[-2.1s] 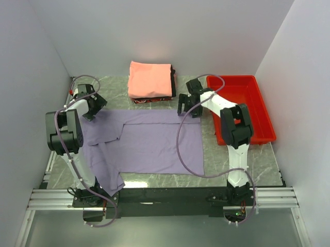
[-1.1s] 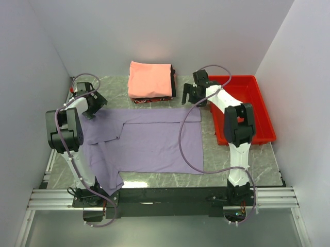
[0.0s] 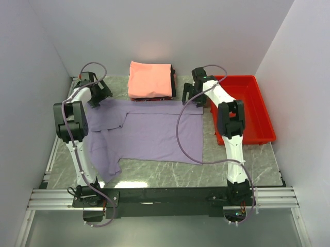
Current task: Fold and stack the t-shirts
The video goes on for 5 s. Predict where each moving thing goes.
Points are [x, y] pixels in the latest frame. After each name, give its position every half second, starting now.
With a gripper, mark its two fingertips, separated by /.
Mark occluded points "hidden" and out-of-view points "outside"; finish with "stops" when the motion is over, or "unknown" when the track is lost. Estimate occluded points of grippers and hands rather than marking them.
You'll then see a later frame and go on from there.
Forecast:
robot's left gripper: [99, 105]/[111, 97] [94, 113]/[106, 103] [99, 155]/[109, 140] [91, 156]/[100, 141] [84, 149]/[93, 133] [98, 167]/[105, 151] [90, 167]/[97, 150] [96, 167]/[103, 150] [105, 176]/[112, 159] [108, 178]/[113, 166] [109, 172]/[109, 172]
robot's right gripper: [184, 104]/[197, 107] [187, 101]/[201, 103] [175, 133]/[189, 133] [178, 143]/[193, 143] [179, 142]/[193, 142] [178, 139]/[193, 139] stops

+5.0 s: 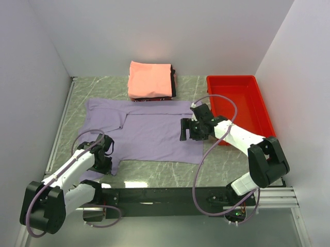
purple t-shirt: [138, 134] [138, 134] [138, 134] [138, 133] [139, 129] [140, 125] [141, 123] [142, 121] stops
robot's left gripper: [109, 171]/[109, 171] [108, 170]/[108, 170] [106, 168]/[106, 168] [106, 161]/[106, 161] [105, 144]/[105, 144] [107, 130]/[107, 130] [108, 122]/[108, 122] [108, 120]/[109, 119] [104, 122]/[117, 111] [107, 145]/[120, 134] [110, 145]/[117, 139]
robot's right gripper: [181, 139]/[195, 139] [188, 160]/[203, 160] [195, 164]/[201, 164] [198, 161]/[198, 161] [197, 144]/[197, 144] [197, 136]/[197, 136] [199, 131]/[199, 131] [197, 124]/[197, 124] [191, 118]/[204, 120] [189, 129]/[202, 130] [188, 128]/[202, 130]

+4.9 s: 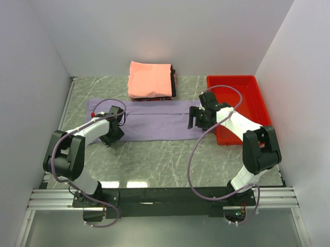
robot's left gripper: [110, 145]/[118, 139] [111, 139]/[112, 138] [106, 133]/[106, 133] [102, 115]/[102, 115] [97, 107]/[97, 107] [91, 110]/[91, 110] [92, 102]/[92, 102] [93, 103]/[95, 103] [92, 110]/[107, 101] [100, 124]/[113, 114] [100, 117]/[112, 107]
robot's right gripper: [188, 128]/[202, 130] [188, 128]/[202, 130] [189, 128]/[202, 130] [189, 128]/[202, 130] [189, 128]/[203, 129] [190, 128]/[203, 130] [190, 128]/[204, 130] [190, 128]/[204, 129] [187, 120]/[201, 121] [179, 105]/[192, 107] [179, 118]/[192, 120]

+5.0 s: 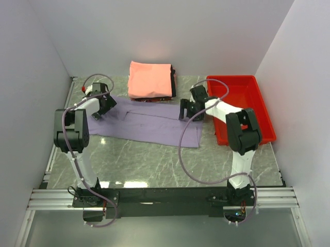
purple t-shirt: [142, 121] [135, 130] [130, 133] stops
robot's left gripper: [100, 117]/[112, 107] [100, 108]/[112, 99] [105, 98]/[117, 90] [102, 99]/[115, 92] [112, 101]/[120, 99] [113, 106]/[117, 105] [115, 106]/[115, 106] [117, 106]/[117, 106] [116, 108]/[121, 107] [113, 102]/[129, 98] [130, 150]/[147, 146]
robot's right gripper: [179, 120]/[192, 121] [152, 170]/[164, 164] [124, 175]/[134, 165] [156, 148]/[169, 142] [172, 139]/[186, 135] [174, 138]/[189, 135] [175, 138]/[189, 135] [174, 138]/[189, 135] [174, 139]/[189, 136] [174, 139]/[188, 137] [174, 149]/[187, 148]

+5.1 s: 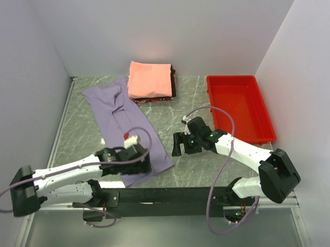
purple t-shirt: [128, 131] [128, 131] [128, 131] [128, 132] [128, 135] [125, 130] [121, 124] [120, 122] stops
robot's left gripper: [133, 170]/[151, 168] [123, 185]/[139, 185] [132, 186]/[134, 186] [133, 189]/[133, 189] [140, 191]/[140, 191] [135, 167]/[135, 167] [121, 148]/[121, 148] [113, 136]/[113, 136] [110, 133]/[110, 133] [100, 139]/[113, 129] [106, 143]/[119, 131]
robot's right gripper: [172, 155]/[186, 153] [167, 163]/[180, 160] [168, 166]/[177, 165] [172, 166]/[172, 166] [176, 166]/[176, 166] [161, 137]/[161, 137] [147, 122]/[147, 122] [140, 111]/[140, 111] [136, 109]/[136, 109] [133, 109]/[137, 108] [139, 118]/[152, 115]

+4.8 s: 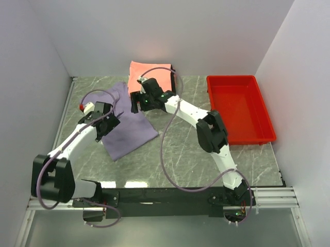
purple t-shirt: [120, 120] [120, 120] [120, 120] [120, 120] [120, 120] [125, 126] [141, 143] [145, 144] [145, 141] [144, 138] [143, 136]
robot's left gripper: [101, 136]/[115, 124] [109, 166]/[121, 153] [110, 166]/[115, 159] [114, 160]/[114, 160] [114, 160]/[114, 160] [122, 167]/[122, 167] [143, 182]/[143, 182] [152, 183]/[152, 183] [138, 156]/[138, 156] [123, 142]/[123, 142] [113, 133]/[113, 133]
robot's right gripper: [132, 111]/[144, 108] [146, 128]/[159, 125] [148, 131]/[160, 130] [150, 134]/[159, 133] [155, 134]/[156, 134] [162, 140]/[162, 140] [184, 154]/[184, 154] [194, 155]/[194, 155] [178, 130]/[178, 130] [163, 114]/[163, 114] [156, 106]/[156, 106]

